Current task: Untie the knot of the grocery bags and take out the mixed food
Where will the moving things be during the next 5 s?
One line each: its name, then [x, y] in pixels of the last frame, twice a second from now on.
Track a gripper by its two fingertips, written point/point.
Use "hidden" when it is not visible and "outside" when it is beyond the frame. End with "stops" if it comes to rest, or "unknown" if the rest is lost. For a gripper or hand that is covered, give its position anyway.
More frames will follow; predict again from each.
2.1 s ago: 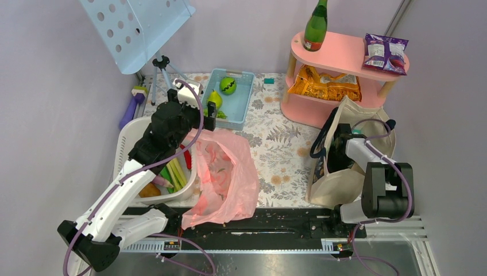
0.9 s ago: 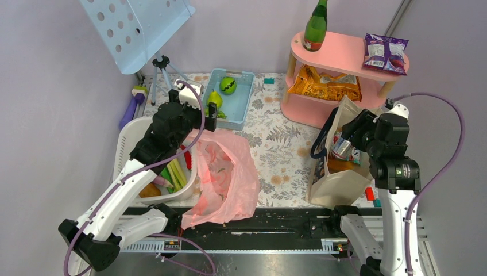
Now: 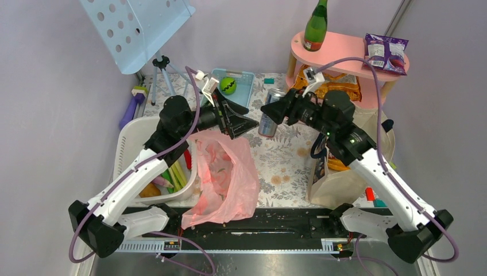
silver and blue drink can: [271, 113] [258, 103] [276, 99] [321, 68] [343, 43] [346, 34] stops
robot's left gripper: [250, 110]/[259, 122] [260, 122]/[269, 132] [253, 119]/[266, 131] [217, 103]/[235, 113] [201, 104]/[222, 109] stops
robot's right gripper: [262, 107]/[272, 104] [247, 101]/[255, 97] [266, 94]/[280, 90] [318, 52]/[337, 50] [339, 32]/[357, 32] [340, 24]/[357, 25] [337, 26]/[354, 26] [334, 23]/[359, 24] [336, 21]/[365, 22] [344, 47]/[372, 53] [347, 128]/[367, 139]

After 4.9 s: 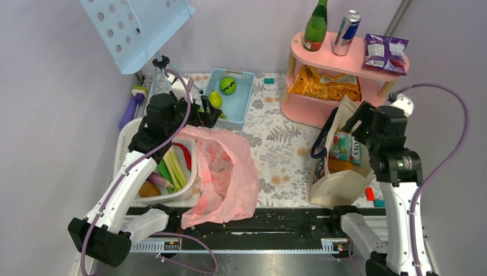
robot's left gripper: [200, 106]/[221, 110] [198, 105]/[219, 109] [197, 105]/[218, 109] [197, 105]/[218, 109] [196, 105]/[217, 109] [208, 109]/[228, 116] [206, 110]/[226, 116] [206, 109]/[226, 116] [205, 109]/[226, 115] [219, 112]/[238, 120] [301, 116]/[318, 124]
robot's right gripper: [349, 120]/[369, 132] [330, 157]/[348, 173] [325, 170]/[332, 176] [341, 162]/[341, 162] [362, 136]/[362, 136] [330, 164]/[348, 179] [324, 172]/[340, 185] [327, 169]/[327, 169] [341, 141]/[341, 141] [346, 129]/[346, 130] [347, 141]/[363, 157]

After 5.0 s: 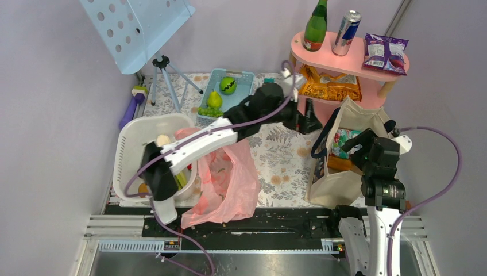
teal candy packet: [346, 145] [346, 145] [308, 155] [300, 156] [292, 147] [288, 140] [301, 135] [334, 115] [347, 136] [344, 142] [360, 130]
small orange snack packet: [343, 158] [343, 158] [305, 148] [296, 148] [288, 143] [280, 136] [276, 132] [276, 129] [265, 128] [259, 128] [257, 129]
beige canvas tote bag: [350, 154] [350, 154] [306, 163] [295, 161] [289, 155] [283, 148] [281, 142] [277, 140] [270, 138] [267, 139] [265, 139]
pink plastic bag: [223, 178] [223, 178] [219, 179] [217, 180] [216, 182] [215, 182] [215, 182] [215, 181] stops
robot's left gripper: [304, 118]/[322, 126] [329, 151]/[331, 152] [288, 138]/[288, 139] [278, 139]/[278, 139] [275, 140]/[275, 141] [263, 133]/[263, 133] [254, 128]/[254, 128] [243, 122]/[243, 122] [228, 121]/[228, 121] [225, 122]/[225, 122] [223, 122]/[224, 122]
robot's right gripper: [348, 141]/[365, 157] [357, 134]/[375, 151] [331, 141]/[344, 155] [311, 158]/[326, 170] [292, 149]/[309, 158] [288, 139]/[290, 141] [304, 137]/[307, 138] [334, 115]/[338, 116] [362, 135]/[365, 138] [349, 150]/[351, 153] [362, 130]/[364, 134]

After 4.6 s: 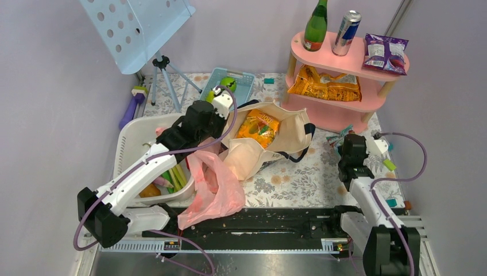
teal candy packet: [342, 140] [367, 126] [389, 83] [388, 54] [394, 36] [394, 25] [383, 35] [376, 36] [377, 34] [378, 27] hidden
robot's right gripper: [348, 143]/[350, 147] [371, 131]/[373, 135] [396, 83]/[398, 87] [400, 60]/[401, 65] [401, 44]/[402, 49] [399, 32]/[400, 37] [389, 28]/[393, 46] [391, 28]/[398, 54] [400, 26]/[409, 53] [404, 27]/[415, 54] [385, 37]/[403, 59]

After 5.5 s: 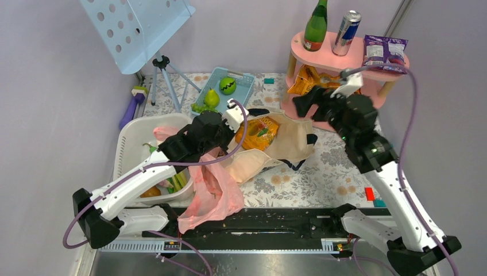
small orange snack packet: [256, 133] [253, 134] [245, 135] [244, 136] [244, 136] [259, 140] [277, 133] [291, 137] [310, 136] [326, 132] [319, 124]
beige canvas tote bag: [267, 144] [261, 145] [254, 144] [250, 144] [250, 144] [258, 144] [254, 142] [255, 141] [252, 135] [248, 131] [247, 132]
green grapes: [205, 110] [203, 109] [196, 105] [195, 104] [195, 104] [195, 104] [195, 104] [195, 104] [195, 104] hidden [195, 104]
robot's left gripper: [235, 130]/[235, 130] [236, 133]/[236, 133] [231, 134]/[232, 134] [232, 132]/[232, 132] [231, 130]/[231, 130] [227, 131]/[227, 131] [223, 129]/[224, 129] [220, 119]/[221, 119] [212, 115]/[212, 115] [207, 116]/[208, 116] [205, 117]/[205, 118]
robot's right gripper: [294, 98]/[315, 98] [254, 146]/[273, 145] [237, 137]/[255, 139] [234, 141]/[254, 143] [246, 143]/[246, 143] [260, 146]/[260, 146] [280, 134]/[280, 134] [299, 137]/[299, 137] [315, 134]/[315, 134] [336, 139]/[336, 139] [318, 130]/[318, 130]

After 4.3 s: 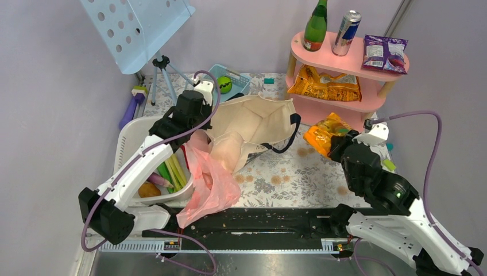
small orange snack packet: [328, 135] [321, 127] [318, 118] [312, 110] [311, 110] [311, 113] stops
pink plastic bag: [208, 181] [208, 182] [208, 184] [208, 184] [208, 184] [208, 184] [207, 182] [206, 176] [207, 168] stops
robot's left gripper: [209, 115]/[209, 115] [206, 117]/[206, 117] [202, 118]/[202, 118] [201, 118]/[202, 118] [201, 118]/[201, 118] [204, 119]/[204, 119] [209, 116]/[209, 116] [214, 108]/[214, 108] [210, 102]/[210, 102] stops
robot's right gripper: [333, 136]/[333, 136] [324, 139]/[324, 139] [317, 114]/[317, 114] [309, 105]/[309, 105] [307, 100]/[314, 104] [303, 98]/[318, 107] [305, 111]/[322, 121] [314, 123]/[332, 133] [246, 155]/[262, 144] [200, 178]/[214, 161] [203, 186]/[216, 169]

